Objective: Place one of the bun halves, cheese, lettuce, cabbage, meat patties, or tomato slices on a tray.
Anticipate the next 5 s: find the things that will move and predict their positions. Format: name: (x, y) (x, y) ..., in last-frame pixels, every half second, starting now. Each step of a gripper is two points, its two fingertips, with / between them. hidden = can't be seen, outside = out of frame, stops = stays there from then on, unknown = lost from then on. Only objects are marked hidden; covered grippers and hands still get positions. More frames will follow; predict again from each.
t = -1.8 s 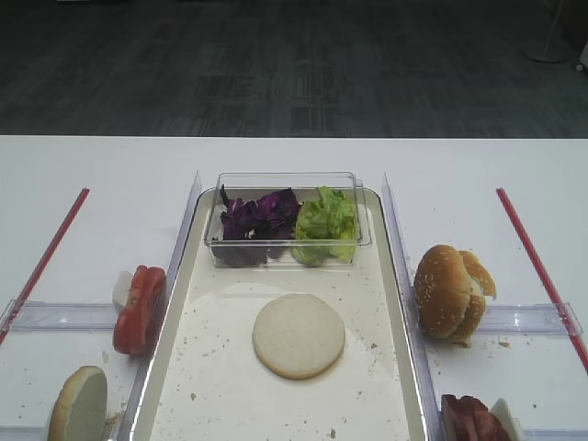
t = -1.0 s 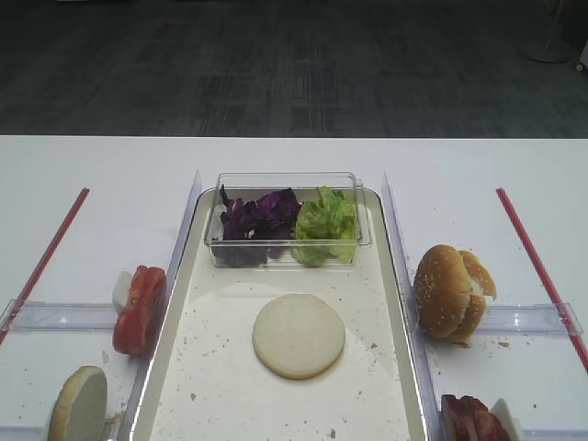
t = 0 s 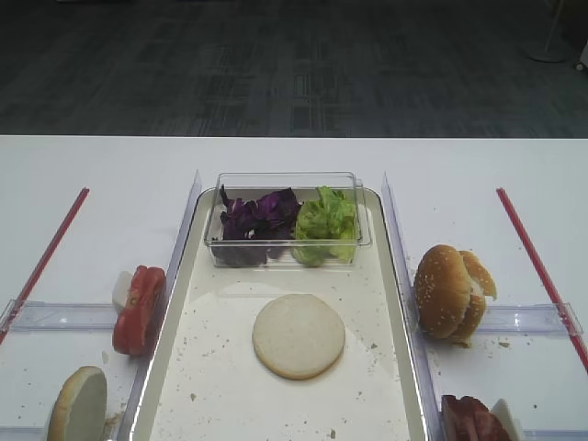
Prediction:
robot's right gripper: outside outside outside (529, 229)/(582, 227) (505, 189)/(554, 187) (478, 186)/(525, 188) (358, 182)/(398, 179) (300, 202)/(338, 198) (305, 205)/(340, 200) (311, 203)/(337, 199) (318, 215)/(334, 213)

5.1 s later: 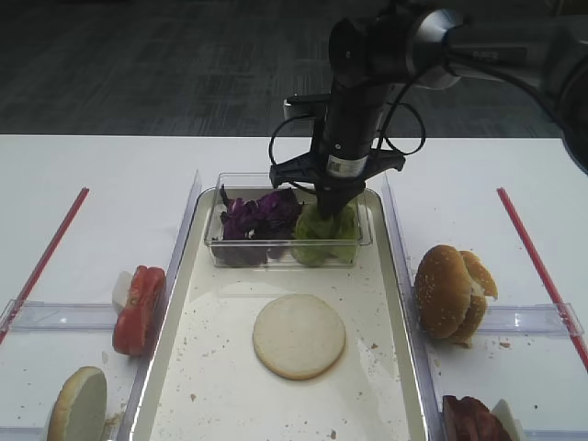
green lettuce leaf: (329, 219) (328, 207) (326, 182) (328, 177) (339, 224) (351, 272) (306, 311) (297, 334) (294, 336) stops
robot's right gripper: (322, 215)/(329, 214) (321, 191)/(325, 191) (323, 156)/(326, 156) (299, 147)/(303, 146) (315, 212)/(319, 211) (338, 253)/(343, 251) (293, 289)/(297, 287) (285, 313)/(289, 311) (276, 331)/(305, 315) (257, 320)/(313, 291) (233, 250)/(291, 224)

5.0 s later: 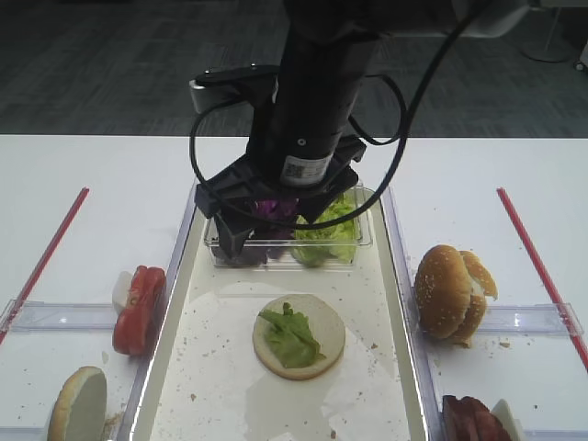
robot's right gripper: (234, 249)/(292, 224) (373, 178)/(429, 171) (509, 156)/(571, 158) (518, 176)/(581, 178) (556, 249)/outside outside outside outside outside stops

